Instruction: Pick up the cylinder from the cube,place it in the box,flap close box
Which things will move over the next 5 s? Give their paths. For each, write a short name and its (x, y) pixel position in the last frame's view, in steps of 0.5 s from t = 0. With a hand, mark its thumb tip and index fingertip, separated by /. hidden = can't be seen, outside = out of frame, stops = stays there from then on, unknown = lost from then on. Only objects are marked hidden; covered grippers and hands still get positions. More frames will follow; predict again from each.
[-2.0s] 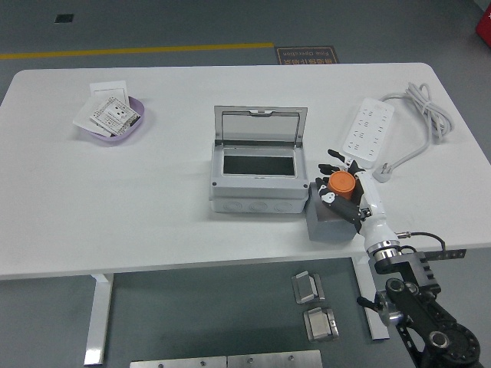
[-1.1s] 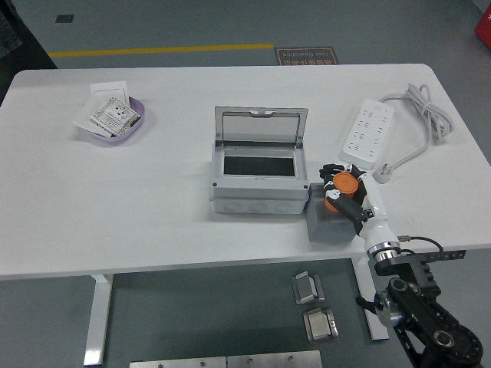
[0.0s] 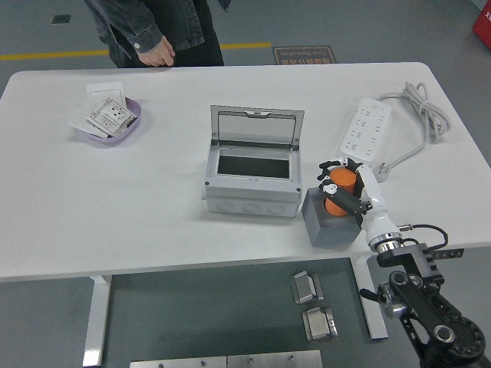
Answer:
orange cylinder: (340, 192) (330, 176) (284, 147) (255, 152) (255, 152) (259, 153) (265, 162) (270, 169) (268, 167) hidden hidden
black and white robot hand: (322, 180)/(320, 166) (311, 166)/(306, 152) (259, 144)/(252, 138) (229, 156)/(222, 148) (231, 154)/(225, 148) (233, 156)/(226, 150) (229, 156)/(225, 140) (226, 170)/(230, 137) (224, 164)/(229, 127) (229, 159)/(236, 122) (236, 132)/(244, 95)
human hand on the left: (174, 54)/(170, 64) (191, 58)/(186, 62) (191, 62)/(183, 64) (180, 77)/(172, 80) (178, 75)/(172, 77) (173, 75)/(168, 78) (157, 85)/(155, 90) stops
human hand on the right: outside outside outside outside (268, 67)/(270, 81) (250, 110)/(247, 124) (245, 113)/(242, 132) (247, 113)/(242, 134) (247, 113)/(241, 135) stops

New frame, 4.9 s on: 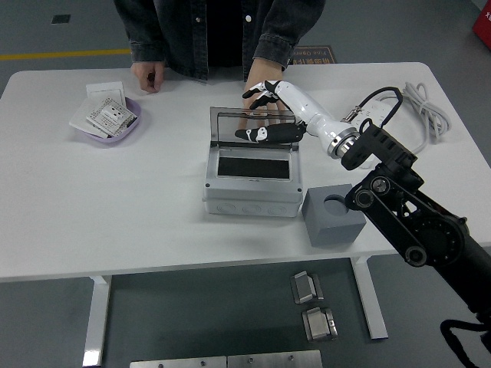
light grey box with clear flap: (253, 168) (253, 169) (253, 169) (253, 171) (253, 176) stops
black and white robot hand: (236, 133)/(243, 96) (237, 125)/(247, 93) (237, 128)/(248, 99) (236, 139)/(246, 107) (233, 159)/(241, 125) (232, 175)/(239, 140) (239, 179)/(245, 146) (295, 149)/(307, 118) (358, 126)/(368, 103) (387, 116)/(403, 92) (379, 120)/(395, 94)
human hand on the left: (157, 89)/(153, 92) (157, 89)/(153, 92) (157, 89)/(153, 92) (157, 90)/(153, 93) (157, 91)/(152, 93) (158, 91)/(153, 93) (170, 64)/(163, 69) (85, 28)/(76, 34) outside outside outside
human hand on the right: (245, 113)/(239, 137) (244, 113)/(237, 139) (242, 113)/(236, 140) (242, 113)/(236, 140) (242, 113)/(236, 138) (242, 113)/(236, 140) (242, 113)/(236, 140) (210, 74)/(217, 84) outside outside outside

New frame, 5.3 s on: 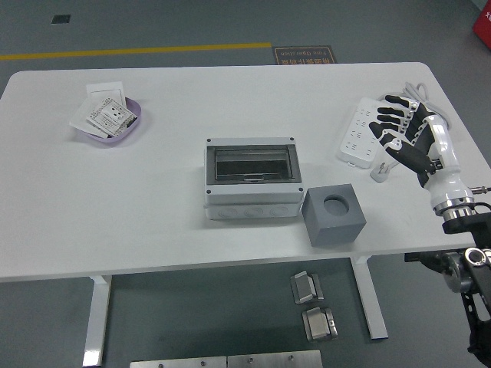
black and white robot hand: (371, 124)/(386, 97) (369, 129)/(384, 103) (375, 123)/(391, 97) (374, 121)/(388, 96) (377, 120)/(392, 95) (386, 119)/(402, 94) (403, 112)/(419, 89) (424, 97)/(440, 74) (418, 96)/(433, 73) (404, 98)/(418, 75) (405, 82)/(419, 59)

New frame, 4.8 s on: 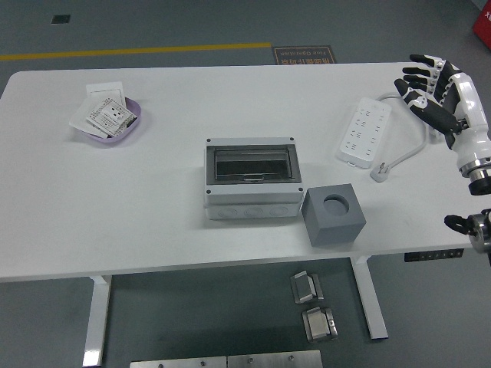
black and white robot hand: (397, 81)/(410, 57) (417, 83)/(431, 62) (384, 103)/(394, 84) (384, 111)/(394, 93) (388, 107)/(398, 89) (386, 108)/(396, 90) (385, 110)/(395, 92) (383, 114)/(392, 96) (379, 118)/(388, 100) stops
human hand on the left: outside outside (30, 46)/(32, 53) (149, 78)/(139, 98) (221, 119)/(196, 155) (222, 137)/(206, 161) (214, 140)/(210, 153) (211, 141)/(211, 149) stops
human hand on the right: outside outside outside outside (271, 140)/(301, 157) (277, 150)/(289, 167) (263, 157)/(255, 173) (252, 166)/(225, 180) (252, 171)/(212, 182) (253, 171)/(210, 182) (253, 171)/(208, 182)

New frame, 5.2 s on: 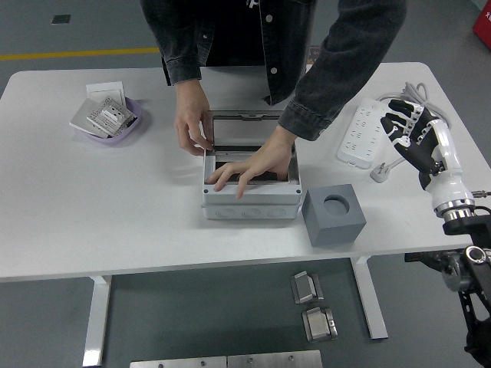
orange cylinder: hidden (239, 166) (346, 200) (341, 195) stops
black and white robot hand: (383, 119)/(389, 105) (385, 114)/(389, 101) (392, 107)/(394, 97) (386, 116)/(391, 103) (367, 130)/(378, 110) (343, 147)/(362, 122) (336, 157)/(354, 133) (325, 167)/(343, 142) (321, 178)/(336, 151) (320, 182)/(332, 155) (322, 184)/(327, 161)
human hand on the left: (211, 141)/(211, 149) (211, 142)/(212, 149) (197, 125)/(196, 135) (133, 59)/(128, 75) (111, 51)/(104, 60) outside outside outside outside outside outside
human hand on the right: (253, 172)/(207, 182) (238, 153)/(223, 164) (329, 179)/(353, 178) (323, 118)/(340, 112) outside outside outside outside outside outside outside

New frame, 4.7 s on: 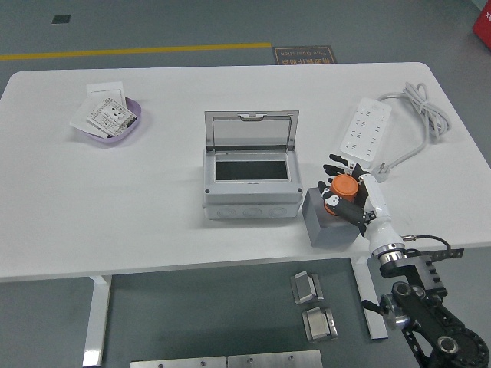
orange cylinder: (341, 195) (341, 195) (340, 195) (339, 196) (334, 182) (301, 165) (267, 155) (250, 157) (256, 158) (260, 164) (258, 170)
black and white robot hand: (320, 182)/(330, 156) (324, 185)/(325, 165) (325, 188)/(321, 174) (323, 186)/(319, 173) (316, 173)/(311, 161) (280, 162)/(273, 152) (244, 157)/(237, 148) (227, 162)/(218, 155) (235, 165)/(226, 159) (236, 170)/(224, 156) (229, 179)/(224, 155)
human hand on the left: outside outside outside outside outside outside outside outside outside (46, 43)/(54, 54) (59, 69)/(49, 74)

